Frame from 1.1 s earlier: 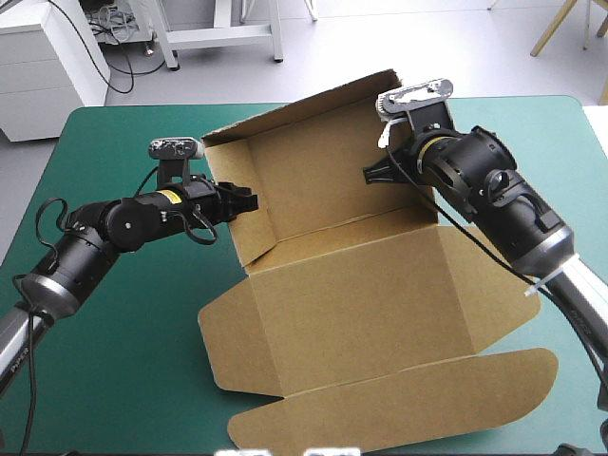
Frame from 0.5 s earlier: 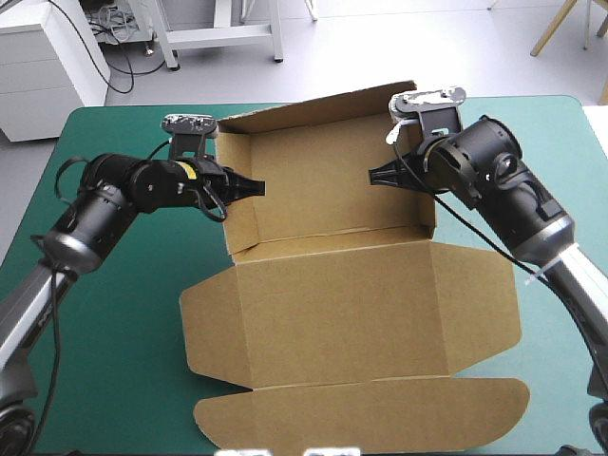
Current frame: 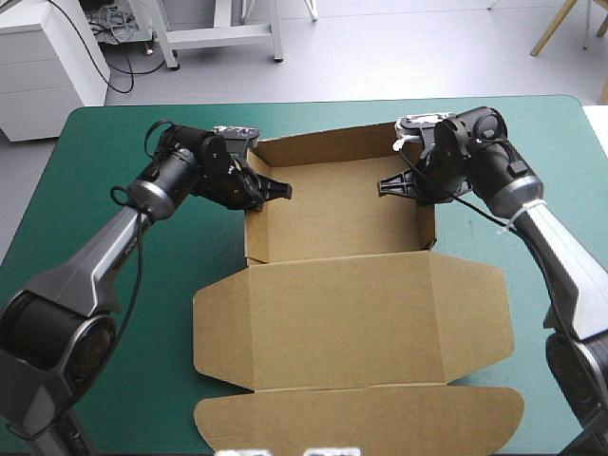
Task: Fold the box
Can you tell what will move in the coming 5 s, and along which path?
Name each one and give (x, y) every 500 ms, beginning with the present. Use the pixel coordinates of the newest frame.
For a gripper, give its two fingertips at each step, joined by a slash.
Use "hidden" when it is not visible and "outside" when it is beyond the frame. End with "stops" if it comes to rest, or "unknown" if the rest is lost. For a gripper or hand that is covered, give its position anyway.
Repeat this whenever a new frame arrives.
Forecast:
brown cardboard box: (351, 309) (349, 316) (348, 318) (350, 314) (350, 314) (350, 314) (350, 314) (352, 311) (428, 253) (484, 241) (529, 245)
left gripper: (262, 203)/(257, 205) (265, 216)/(259, 217) (266, 217)/(260, 218) (284, 204)/(240, 202) (220, 212)/(203, 231) (156, 221)/(165, 262) (130, 272)/(141, 324) (125, 287)/(134, 342) stops
right gripper: (419, 198)/(426, 198) (416, 212)/(423, 212) (415, 219)/(422, 219) (395, 225)/(446, 219) (397, 221)/(449, 214) (399, 217)/(452, 210) (394, 223)/(444, 217) (407, 217)/(422, 215) (495, 167)/(501, 167) outside outside

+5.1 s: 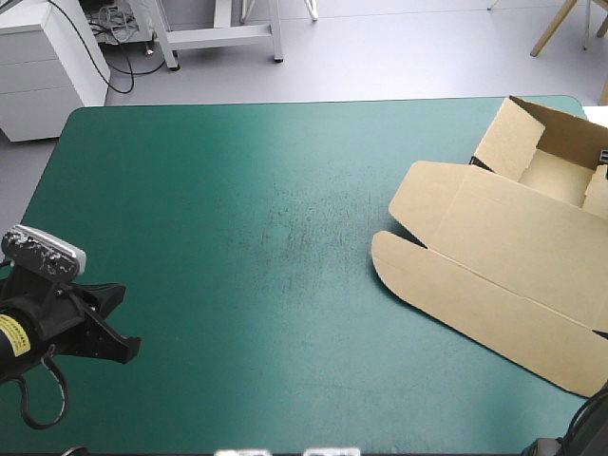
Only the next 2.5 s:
left gripper: (124, 287)/(134, 342) (124, 299)/(131, 358) (124, 311)/(127, 374) (119, 324)/(121, 395) (107, 342)/(110, 422) (88, 349)/(58, 408)
right gripper: outside outside outside (517, 176)/(542, 163) (515, 251)/(518, 286) (518, 306)/(547, 350)

